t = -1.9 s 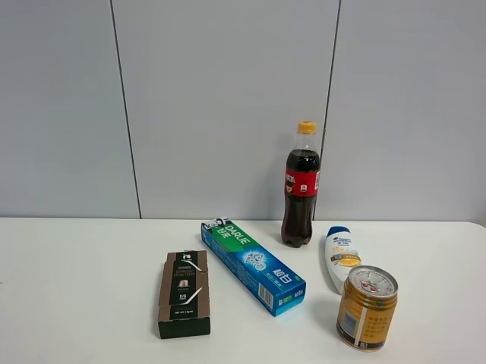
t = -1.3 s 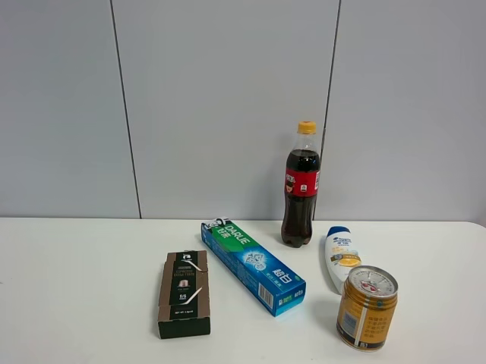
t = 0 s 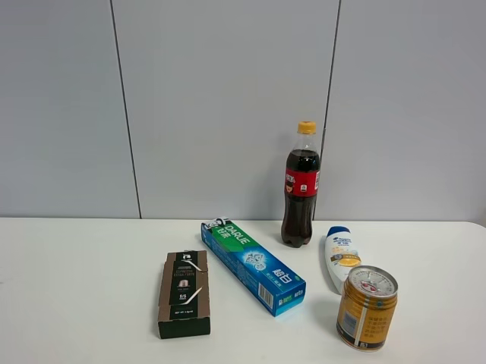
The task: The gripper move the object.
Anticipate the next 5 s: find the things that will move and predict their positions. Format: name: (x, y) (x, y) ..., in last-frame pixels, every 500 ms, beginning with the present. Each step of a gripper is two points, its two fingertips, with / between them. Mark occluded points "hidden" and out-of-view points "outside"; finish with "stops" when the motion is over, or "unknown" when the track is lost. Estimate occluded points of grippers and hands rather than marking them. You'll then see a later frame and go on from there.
cola bottle with yellow cap: (301, 187) (301, 187) (301, 187) (301, 187) (301, 187) (301, 187) (301, 186) (301, 185) (299, 185) (297, 184) (245, 148)
black robot gripper: outside outside (342, 36)/(348, 27) (320, 102)/(327, 95) (299, 167)/(305, 162) (321, 173)/(353, 165) (295, 181)/(331, 175) (285, 182)/(320, 177) (282, 184)/(315, 181) (280, 186)/(311, 185) (226, 147)/(261, 144)

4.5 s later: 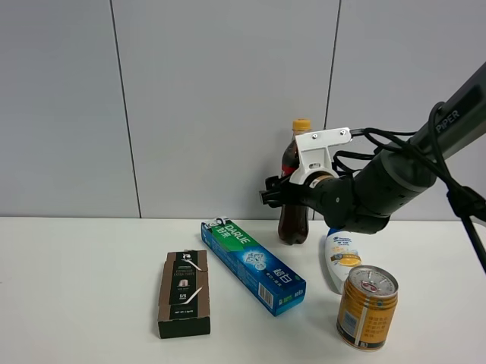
cola bottle with yellow cap: (297, 184) (243, 146) (189, 108) (142, 88) (120, 143) (99, 197) (86, 230) stops
black robot gripper: (279, 187)/(311, 185) (224, 145)/(259, 142) (168, 103)/(208, 99) (119, 82)/(162, 76) (96, 142)/(139, 132) (74, 202)/(116, 188) (58, 235)/(104, 218) (61, 198)/(110, 182) (75, 124)/(119, 113) (89, 50)/(127, 44) (160, 8)/(188, 6)

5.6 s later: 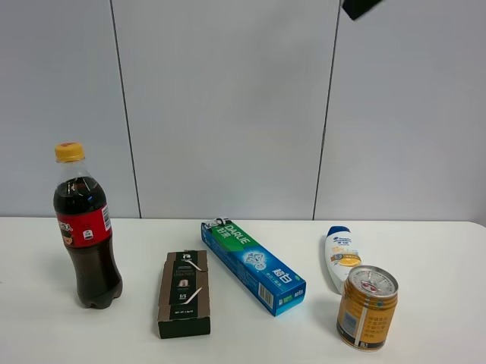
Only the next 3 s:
black robot gripper: (349, 13)/(355, 17) (436, 68)/(443, 77) outside outside outside outside outside

